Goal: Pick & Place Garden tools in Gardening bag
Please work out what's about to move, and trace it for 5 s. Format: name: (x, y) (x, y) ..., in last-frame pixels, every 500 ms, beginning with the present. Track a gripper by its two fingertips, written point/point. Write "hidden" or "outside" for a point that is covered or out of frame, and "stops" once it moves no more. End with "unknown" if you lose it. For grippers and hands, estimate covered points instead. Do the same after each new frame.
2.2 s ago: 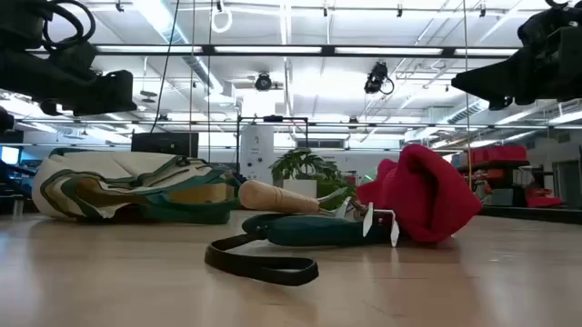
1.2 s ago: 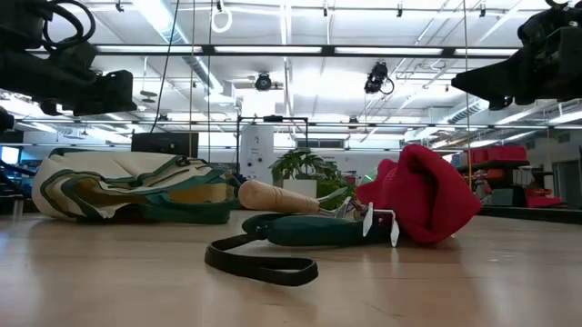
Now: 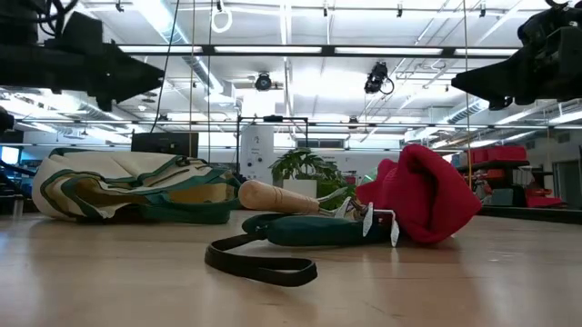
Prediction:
robot's left gripper: (162, 83)/(164, 74) (189, 92)/(189, 83) (221, 124)/(215, 117) (194, 172)/(183, 170) (194, 189)/(184, 189) (188, 213)/(177, 215) (191, 213)/(182, 216) (188, 214)/(184, 215) (193, 212)/(190, 213) stops

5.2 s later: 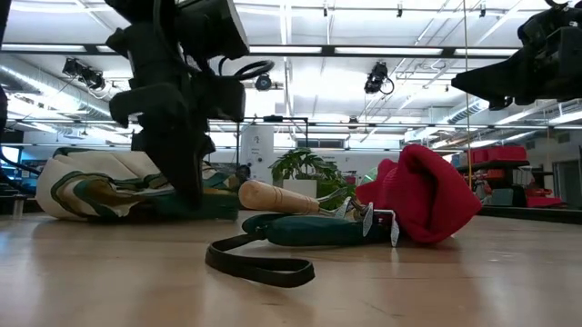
cream and green canvas gardening bag: (135, 185) (190, 173) (243, 154) (259, 140) (256, 127) (254, 145) (252, 151) stops
robot's left gripper: (199, 204)/(199, 204) (269, 119)/(269, 119) (288, 75)/(288, 75) (286, 67)/(287, 67) (283, 50)/(283, 49) (266, 77)/(266, 77) (259, 83)/(259, 83) stops
robot's right gripper: (457, 79)/(453, 82) (457, 79)/(453, 82) (457, 79)/(453, 82) (457, 79)/(453, 82) (457, 79)/(452, 83) (456, 79)/(452, 83) (456, 74)/(452, 78) (466, 18)/(462, 29) (467, 17)/(462, 28) (466, 10)/(460, 22) outside/(398, 9)

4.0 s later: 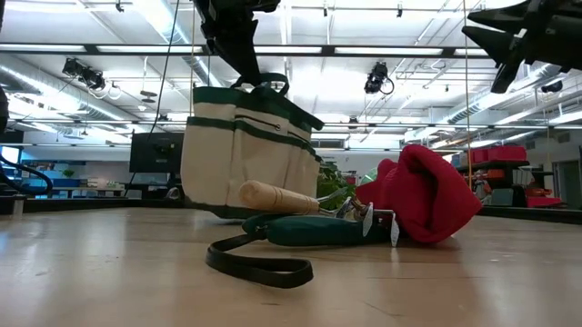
robot's right gripper: (467, 17)/(462, 28) (466, 10)/(460, 22) outside/(398, 9) (342, 35)/(341, 39) (312, 80)/(311, 78) (303, 86)/(301, 82) (300, 83)/(298, 79) (286, 83)/(283, 79) (283, 104)/(279, 98) (278, 121)/(274, 115) (272, 114)/(268, 108)

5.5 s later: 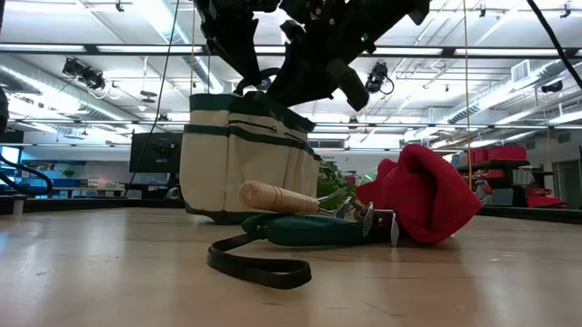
robot's left gripper: (258, 84)/(259, 84) (258, 84)/(259, 84) (258, 84)/(259, 84) (258, 84)/(259, 84) (256, 86)/(257, 85) (244, 96)/(245, 96) (244, 97)/(246, 97) (245, 97)/(247, 96) (246, 96)/(247, 96) (239, 98)/(240, 98) (233, 103)/(233, 104)
robot's right gripper: (269, 109)/(265, 102) (273, 116)/(269, 110) (274, 117)/(270, 112) (277, 119)/(277, 119) (292, 109)/(292, 109) (309, 112)/(309, 112) (285, 88)/(285, 87) (270, 92)/(270, 92) (260, 121)/(260, 121) (265, 140)/(265, 140) (273, 145)/(273, 145)

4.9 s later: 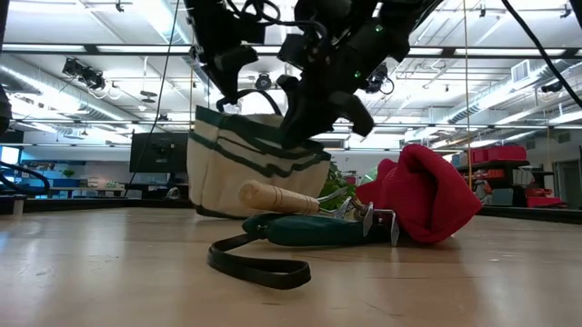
cream and green canvas gardening bag: (256, 166) (253, 166) (252, 166) (252, 164) (253, 164) (251, 164) (250, 165) (242, 166) (231, 168) (225, 169) (226, 169)
robot's left gripper: (233, 103)/(234, 103) (231, 105)/(231, 106) (230, 106)/(232, 107) (225, 102)/(232, 107) (221, 107)/(230, 113) (256, 109)/(262, 103) (257, 119)/(262, 115) (241, 156)/(245, 156) (231, 154)/(236, 156) (227, 153)/(231, 156) (234, 156)/(238, 157)
robot's right gripper: (273, 147)/(273, 147) (276, 146)/(276, 146) (271, 134)/(271, 134) (273, 137)/(273, 137) (271, 136)/(271, 136) (271, 137)/(271, 137) (269, 133)/(269, 133) (272, 130)/(272, 130) stops

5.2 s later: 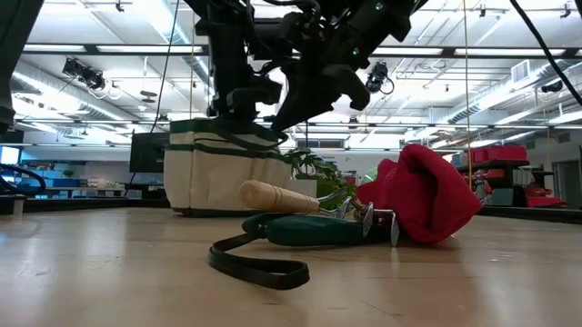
robot's left gripper: (238, 157)/(243, 157) (233, 184)/(238, 186) (228, 183)/(234, 187) (215, 179)/(223, 188) (223, 166)/(231, 171) (231, 144)/(241, 145) (230, 106)/(242, 105) (213, 48)/(227, 42) (207, 32)/(218, 24) stops
robot's right gripper: (272, 128)/(272, 128) (276, 130)/(276, 130) (277, 131)/(277, 131) (277, 131)/(277, 131) (279, 129)/(279, 129) (288, 109)/(288, 109) (303, 121)/(303, 120) (340, 144)/(340, 143) (389, 157)/(388, 157) (405, 159)/(405, 158) (408, 175)/(409, 175)

